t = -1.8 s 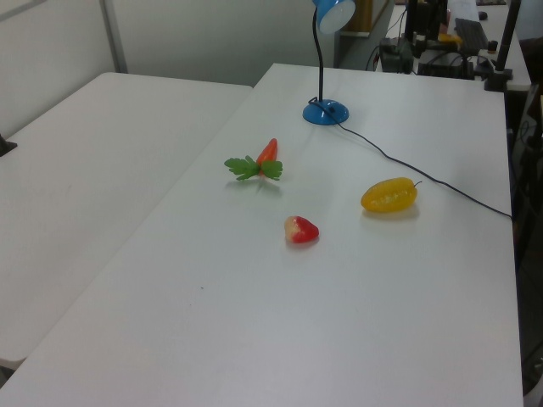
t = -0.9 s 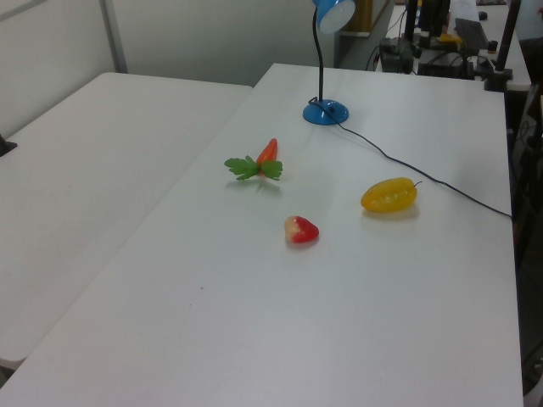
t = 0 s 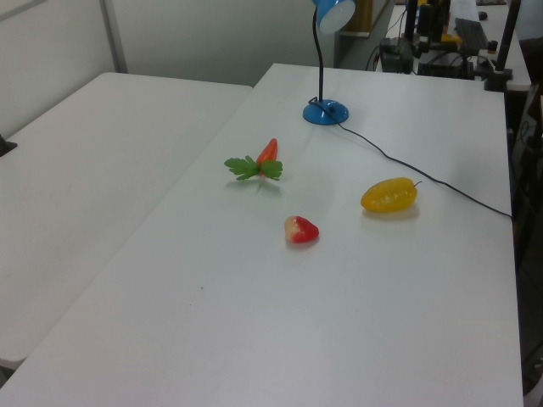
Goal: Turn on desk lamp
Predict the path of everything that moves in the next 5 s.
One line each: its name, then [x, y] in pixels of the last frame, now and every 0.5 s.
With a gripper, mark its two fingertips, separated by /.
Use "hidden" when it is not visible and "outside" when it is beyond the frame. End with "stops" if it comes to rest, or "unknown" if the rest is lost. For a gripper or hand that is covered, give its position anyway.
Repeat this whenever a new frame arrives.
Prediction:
gripper: [436, 41]/[424, 52] [430, 40]/[418, 51] [424, 46]/[410, 57] [417, 42]/[397, 52] [416, 35]/[393, 43] [398, 50]/[372, 55] [378, 67]/[353, 73] [368, 80]/[344, 85] [352, 83]/[343, 84] [337, 90]/[336, 90] [332, 95]/[332, 95]

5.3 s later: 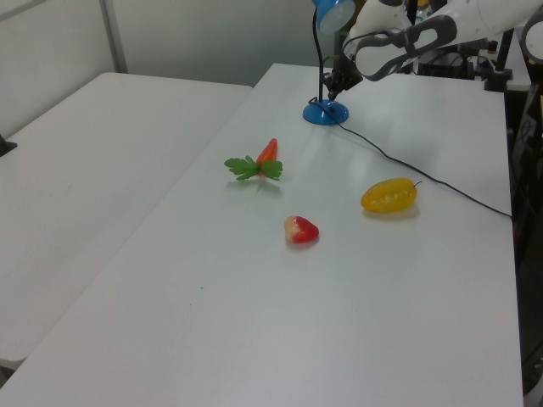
gripper: [331, 98]/[331, 98] [329, 104]/[329, 104] [325, 106]/[325, 106] [326, 105]/[326, 105] [326, 100]/[325, 100] [327, 102]/[327, 103] [328, 104]/[328, 104] [329, 105]/[329, 105] [332, 103]/[331, 103] [333, 107]/[333, 107] [334, 109]/[333, 109]

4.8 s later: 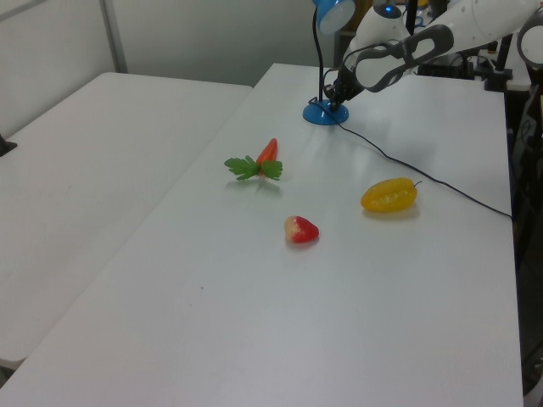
gripper: [334, 109]/[333, 109] [334, 109]/[333, 109] [335, 109]/[335, 109] [337, 108]/[336, 108] [337, 104]/[337, 104] [336, 103]/[336, 103] [334, 105]/[334, 105] [333, 105]/[333, 105] [332, 105]/[332, 105] [332, 100]/[332, 100] [338, 85]/[338, 85]

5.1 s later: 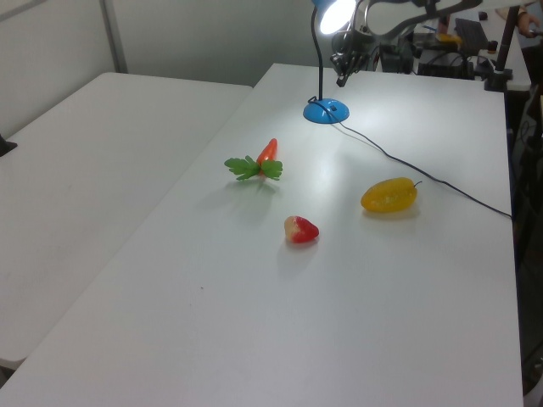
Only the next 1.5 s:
gripper: [340, 85]/[340, 85] [373, 76]/[372, 76] [408, 59]/[402, 65] [420, 45]/[409, 57]

